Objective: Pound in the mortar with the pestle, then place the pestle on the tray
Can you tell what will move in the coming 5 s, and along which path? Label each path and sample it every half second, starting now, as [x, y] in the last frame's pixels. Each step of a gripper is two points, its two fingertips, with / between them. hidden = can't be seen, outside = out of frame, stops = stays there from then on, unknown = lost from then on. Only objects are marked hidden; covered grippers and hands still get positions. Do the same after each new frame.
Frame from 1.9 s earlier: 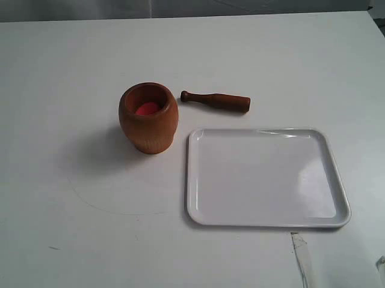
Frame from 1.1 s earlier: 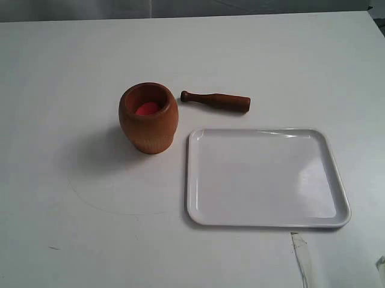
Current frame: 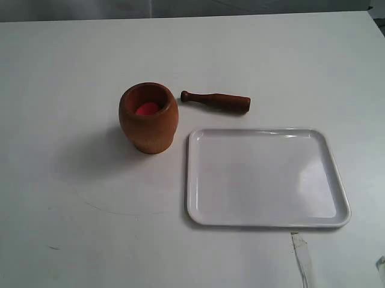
brown wooden pestle: [217, 101] [217, 101] [218, 100] [220, 99] [222, 97] [218, 66] [210, 15] [184, 33] [154, 68] [139, 75] [134, 63]
robot's right gripper: outside [210, 64]/[210, 64] [195, 97]/[200, 78] [191, 109]/[197, 87] [195, 106]/[196, 98] [197, 57]/[201, 48] outside [133, 3]/outside [127, 64]/[137, 58] [119, 9]/[131, 2] [119, 45]/[130, 38]

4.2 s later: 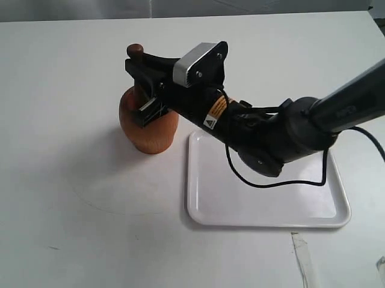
brown wooden pestle: [141, 82] [137, 70] [134, 63] hidden [139, 82] [139, 80] [140, 79] [172, 51] [238, 59] [261, 146] [251, 176]
robot's right gripper: [128, 66]/[137, 60] outside [123, 63]/[133, 56] outside [125, 64]/[135, 58] outside [126, 53]/[137, 46] outside [210, 7]/outside [229, 151]/[235, 141] [222, 170]/[227, 161]

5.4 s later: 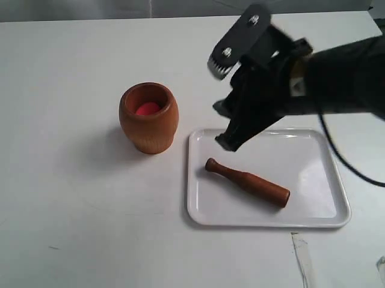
brown wooden pestle: [248, 183] [240, 202] [239, 205] stops
robot's right gripper: [217, 117]/[235, 94] outside [366, 127]/[366, 127] outside outside outside outside outside stops

